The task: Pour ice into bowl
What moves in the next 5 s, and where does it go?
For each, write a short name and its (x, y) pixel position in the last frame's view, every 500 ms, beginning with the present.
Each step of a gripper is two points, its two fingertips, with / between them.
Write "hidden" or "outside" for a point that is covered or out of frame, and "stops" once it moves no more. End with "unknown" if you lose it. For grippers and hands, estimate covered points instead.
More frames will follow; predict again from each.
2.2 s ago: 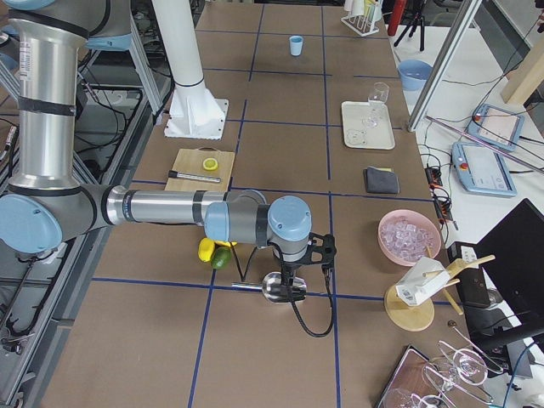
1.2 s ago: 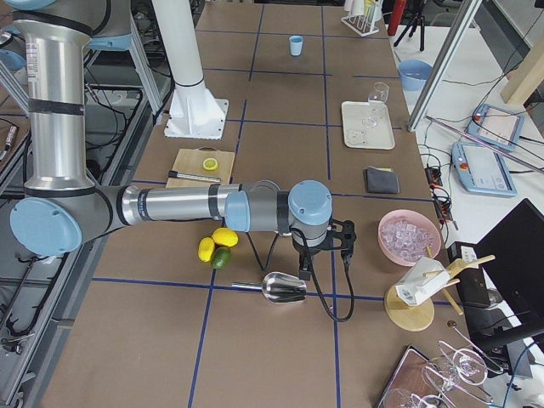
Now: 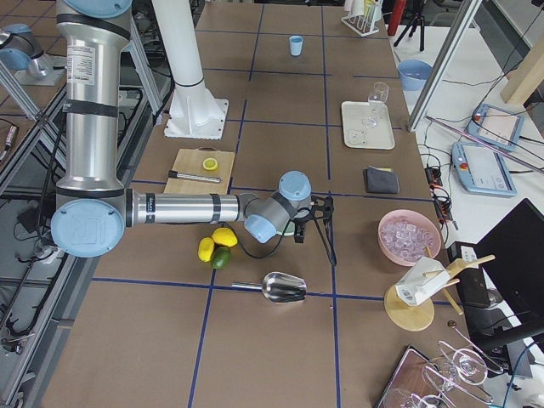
pale green bowl: (286, 224) (286, 224) (286, 223) (286, 220) (295, 189) (305, 157) (307, 133) (308, 113) (306, 108) (304, 104) (299, 102)
robot's left gripper: outside/(310, 6) outside/(310, 7) outside/(309, 9) (310, 9)/(308, 18) (302, 18)/(300, 27) (297, 26)/(295, 34) (292, 34)/(291, 42) (293, 38)/(292, 46) (297, 42)/(297, 51) stops
robot's right gripper: (304, 214)/(301, 237) (288, 220)/(286, 243) (286, 224)/(285, 240) (285, 228)/(285, 230) (287, 211)/(287, 212) (300, 169)/(299, 170) (304, 133)/(303, 134) (301, 122)/(300, 123) (299, 115)/(299, 116) stops

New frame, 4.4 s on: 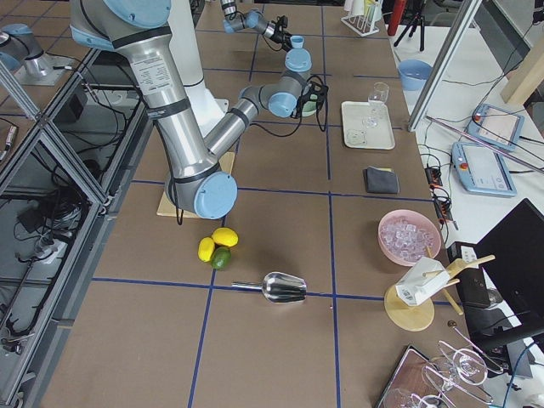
light blue cup: (296, 46) (297, 44) (299, 42) (301, 39) (305, 31) (309, 33) (312, 36) (303, 49) (299, 54) (297, 57) (295, 60)
pale green bowl: (305, 105) (300, 103) (295, 101) (292, 98) stops
robot's left gripper: (298, 44)/(298, 53) (299, 44)/(299, 52) (301, 43)/(301, 49) (304, 38)/(304, 44) (310, 30)/(309, 36) (313, 30)/(310, 38) (317, 35)/(315, 44) (309, 46)/(307, 57) (301, 57)/(298, 70) stops
robot's right gripper: (299, 115)/(299, 116) (298, 113)/(298, 114) (293, 112)/(292, 113) (286, 108)/(286, 108) (289, 102)/(289, 103) (288, 99)/(287, 102) (293, 92)/(289, 106) (295, 101)/(290, 118) (293, 108)/(289, 125) stops

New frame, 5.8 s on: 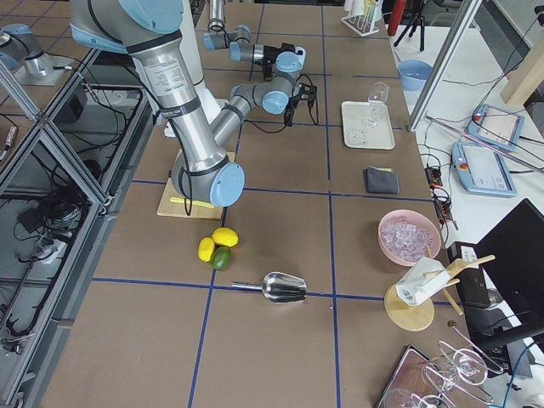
light blue cup: (297, 57) (297, 57) (297, 57) (297, 57) (297, 54) (299, 51) (307, 41) (315, 31) (320, 24) (321, 21) (317, 21)
robot's left gripper: (303, 53)/(300, 62) (303, 54)/(300, 62) (303, 54)/(300, 62) (303, 54)/(300, 62) (302, 55)/(297, 62) (306, 48)/(300, 56) (318, 37)/(309, 46) (326, 27)/(316, 38) (330, 21)/(320, 33) (330, 19)/(321, 30) (323, 19)/(315, 30)
robot's right gripper: (294, 108)/(290, 125) (294, 108)/(290, 125) (294, 108)/(289, 125) (293, 108)/(289, 125) (293, 108)/(289, 125) (291, 104)/(287, 121) (293, 93)/(289, 109) (294, 93)/(290, 107) (290, 98)/(287, 110) (289, 102)/(289, 103) (289, 95)/(289, 96)

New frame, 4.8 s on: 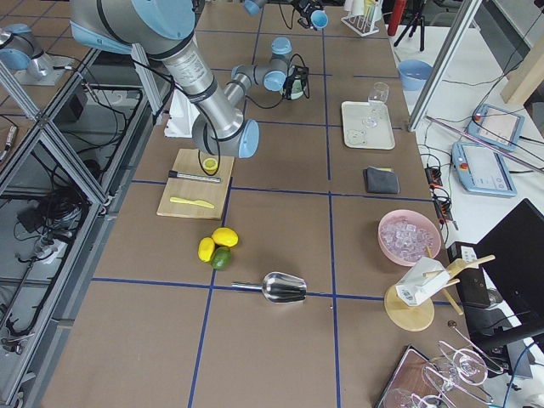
light blue cup: (319, 20) (313, 23) (307, 26) (301, 35) (298, 44) stops
pale green bowl: (292, 88) (295, 93) (298, 98) (303, 114) (304, 129) (301, 138) (296, 145) (291, 157) (284, 175) (278, 203) hidden
robot's left gripper: (326, 19)/(317, 30) (317, 23)/(311, 32) (310, 27)/(306, 33) (303, 38)/(301, 43) (302, 45)/(300, 50) (301, 45)/(300, 52) (299, 41)/(297, 50) (295, 33)/(292, 41) (298, 24)/(293, 33) (304, 17)/(298, 26) (308, 14)/(302, 25)
robot's right gripper: (289, 98)/(289, 99) (289, 97)/(289, 98) (294, 108)/(293, 109) (301, 125)/(301, 126) (302, 141)/(302, 142) (299, 150)/(299, 151) (296, 155)/(296, 156) (294, 159)/(294, 160) (281, 188)/(281, 189) (279, 222)/(279, 223) (279, 230)/(279, 237)

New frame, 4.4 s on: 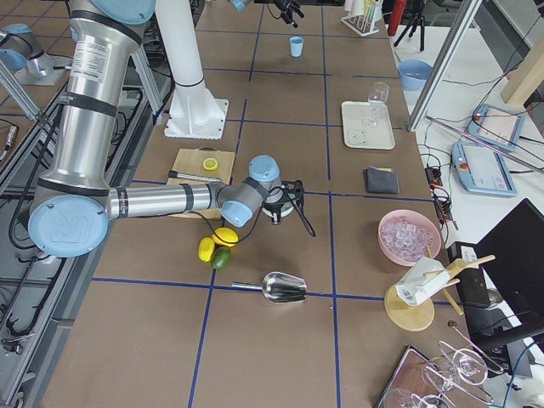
robot's left gripper: (303, 18)/(297, 27) (307, 14)/(300, 25) (317, 8)/(311, 20) outside/(319, 8) outside/(314, 0) outside/(306, 1) outside/(303, 3) outside/(304, 2) stops
robot's right gripper: (279, 217)/(279, 218) (279, 232)/(279, 234) (282, 228)/(282, 250) (283, 243)/(287, 269) (280, 252)/(285, 280) (279, 254)/(282, 284) (280, 255)/(282, 285) (282, 256)/(282, 287) (284, 255)/(284, 285) stops

